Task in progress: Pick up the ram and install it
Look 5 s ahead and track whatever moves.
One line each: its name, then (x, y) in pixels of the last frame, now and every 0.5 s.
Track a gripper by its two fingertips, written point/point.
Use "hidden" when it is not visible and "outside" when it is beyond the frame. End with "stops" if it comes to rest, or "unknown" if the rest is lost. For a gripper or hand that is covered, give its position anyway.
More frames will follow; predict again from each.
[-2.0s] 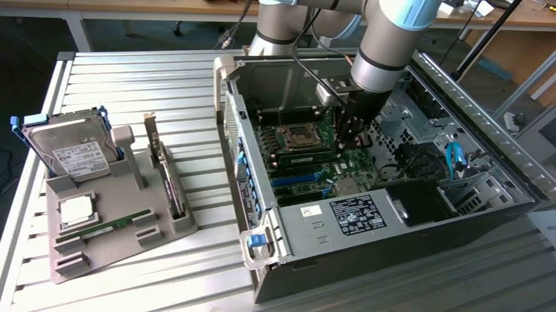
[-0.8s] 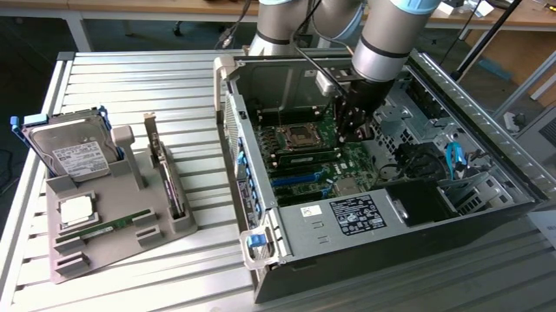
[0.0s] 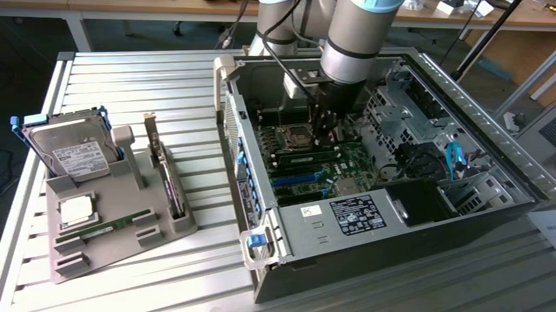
gripper: (318, 145)/(318, 146) (311, 147)/(311, 147) (310, 148)/(310, 148) (310, 149)/(310, 150) (309, 151)/(309, 151) (309, 152)/(309, 152) (308, 153)/(308, 153) (308, 154)/(308, 154) (308, 153)/(308, 153) (310, 147)/(310, 147) (313, 140)/(313, 140)

